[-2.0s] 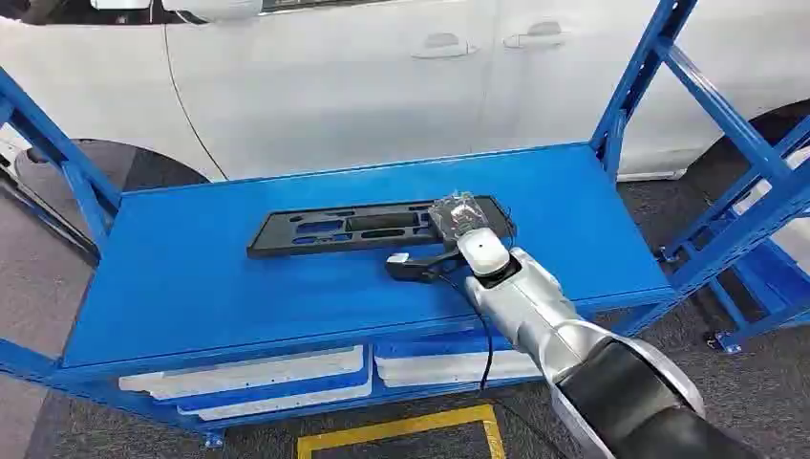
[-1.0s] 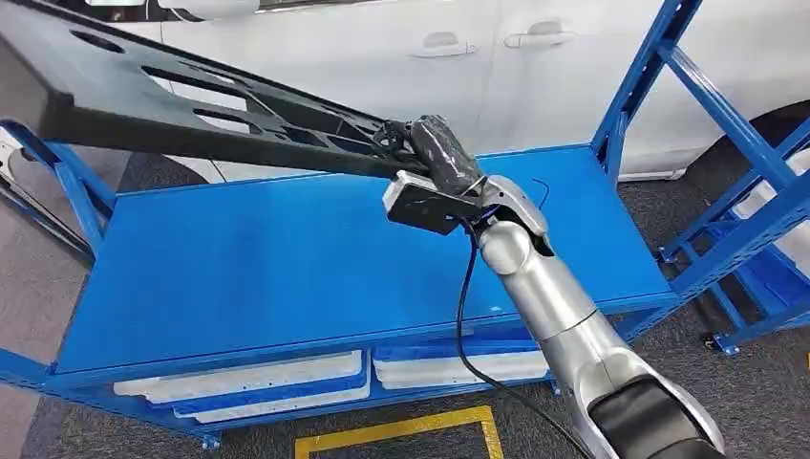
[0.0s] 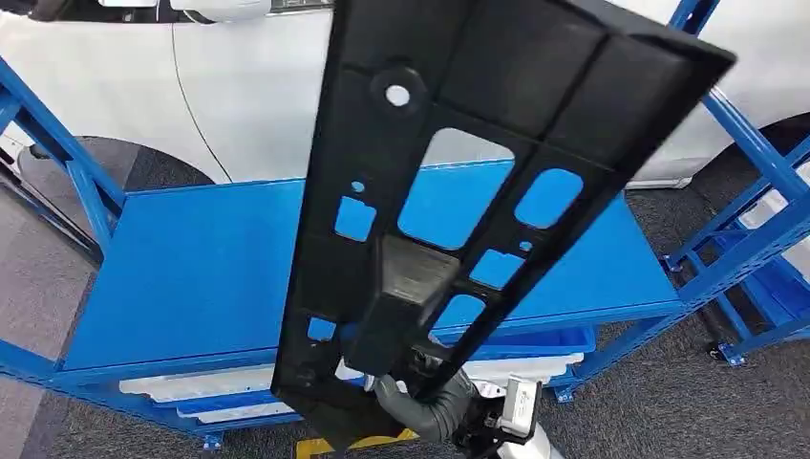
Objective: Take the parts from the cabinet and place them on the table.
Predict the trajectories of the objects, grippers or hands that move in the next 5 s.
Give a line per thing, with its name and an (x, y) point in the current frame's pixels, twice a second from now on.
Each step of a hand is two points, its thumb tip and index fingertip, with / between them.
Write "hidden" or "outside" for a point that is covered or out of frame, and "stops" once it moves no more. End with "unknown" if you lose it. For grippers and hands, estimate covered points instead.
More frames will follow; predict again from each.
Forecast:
black plastic license plate holder: (446, 209) (433, 231) (437, 231) (412, 234) (416, 238) (410, 241) (401, 245) (379, 267) (392, 270) (419, 259) (426, 252)
five-fingered robot hand: (381, 382)/(396, 359) (381, 407)/(391, 380) (386, 407)/(397, 383) (381, 407)/(390, 383) (384, 409)/(394, 385) (384, 410)/(393, 386) (383, 411)/(391, 387) (378, 428)/(386, 401) (381, 435)/(390, 407) (394, 425)/(404, 400) (397, 419)/(408, 395)

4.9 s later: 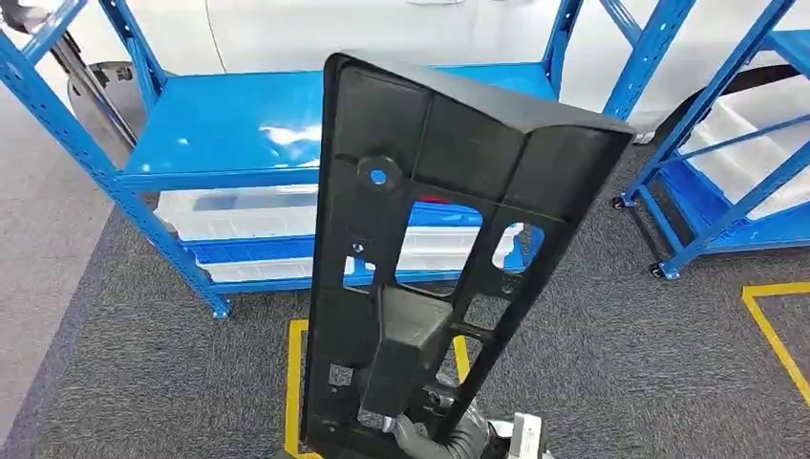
black plastic license plate holder: (427, 254) (424, 247) (411, 253) (394, 258) (375, 262) (379, 261) (382, 260) (384, 260) (388, 261) (391, 262) (394, 266)
five-fingered robot hand: (399, 420)/(409, 396) (392, 416)/(404, 392) (386, 422)/(396, 397) (377, 422)/(387, 396) (370, 417)/(380, 391) (371, 414)/(382, 389) (372, 413)/(382, 388) (373, 413)/(383, 388) (374, 415)/(384, 390) stops

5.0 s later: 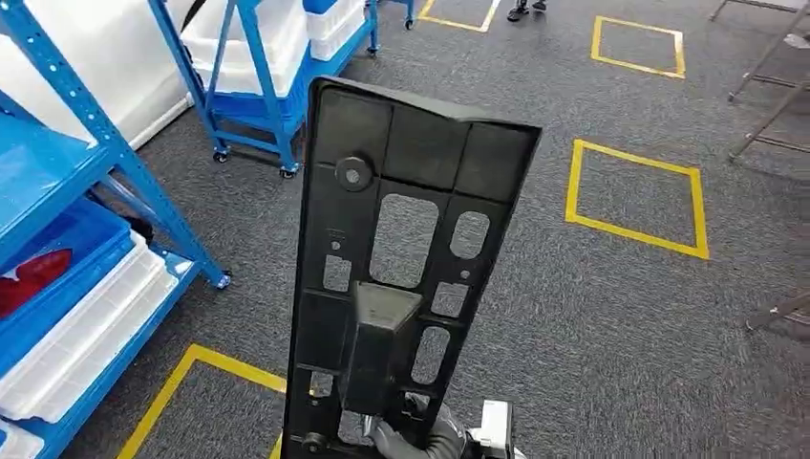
black plastic license plate holder: (394, 266) (406, 264) (406, 260) (411, 257) (413, 256) (400, 254) (391, 257) stops
five-fingered robot hand: (376, 420)/(386, 394) (378, 422)/(390, 396) (386, 414)/(396, 389) (390, 412)/(401, 387) (392, 411)/(404, 385) (389, 406)/(397, 380) (386, 412)/(394, 386) stops

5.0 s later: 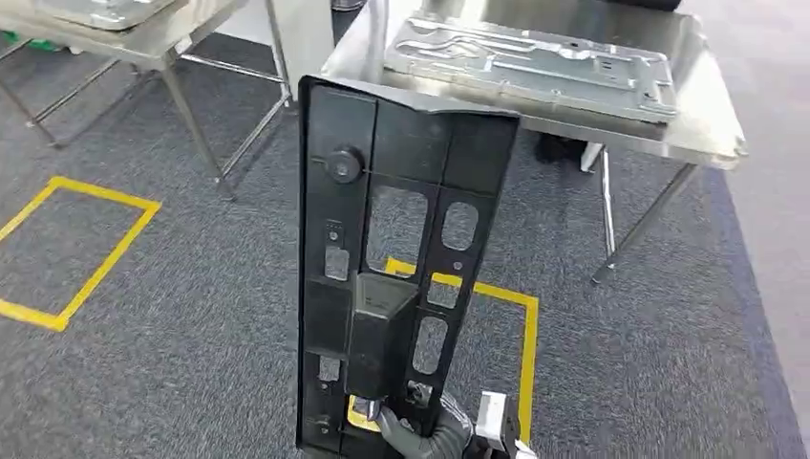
black plastic license plate holder: (389, 260) (390, 259) (385, 262) (390, 262) (387, 262) (376, 266) stops

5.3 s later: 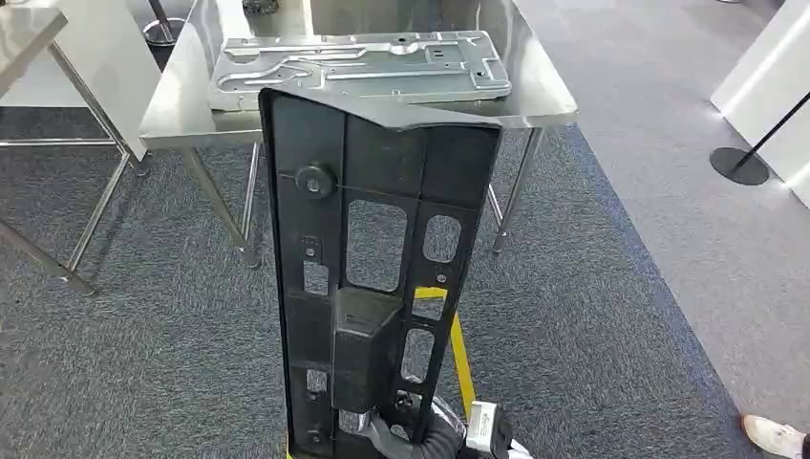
black plastic license plate holder: (370, 268) (370, 268) (370, 269) (370, 269) (369, 269) (368, 269) (365, 268) (366, 268) (367, 268) (364, 269) (416, 230)
five-fingered robot hand: (373, 417)/(381, 392) (373, 418)/(381, 392) (372, 421)/(381, 395) (371, 421)/(380, 396) (370, 420)/(379, 395) (369, 422)/(378, 397) (367, 423)/(376, 398) (368, 422)/(376, 396) (368, 420)/(377, 395) (368, 421)/(376, 396) (390, 385)/(403, 362)

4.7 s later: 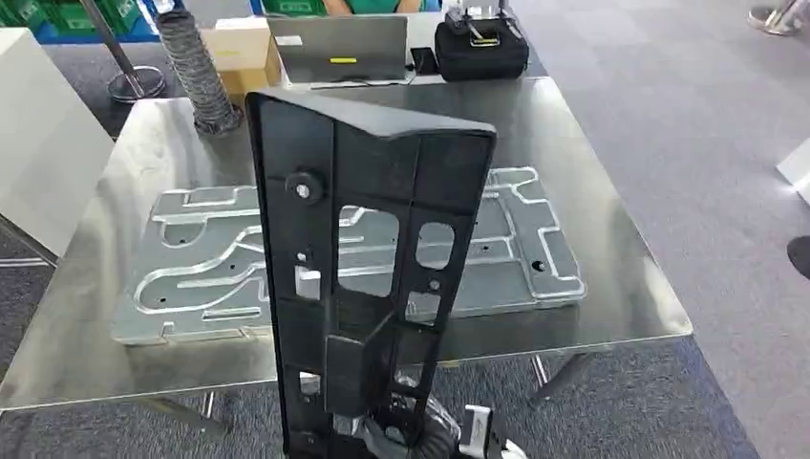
black plastic license plate holder: (361, 271) (453, 203) (387, 127) (387, 148) (390, 223) (389, 250) (388, 253) (387, 248) (388, 250) (382, 250) (384, 239)
five-fingered robot hand: (367, 422)/(375, 397) (405, 360)/(421, 339) (466, 176)/(455, 159) (464, 149)/(446, 129) (452, 227)/(435, 209) (450, 256)/(432, 236) (448, 255)/(428, 236) (445, 249)/(427, 230) (444, 248)/(425, 224) (437, 259)/(417, 217) (430, 267)/(413, 214)

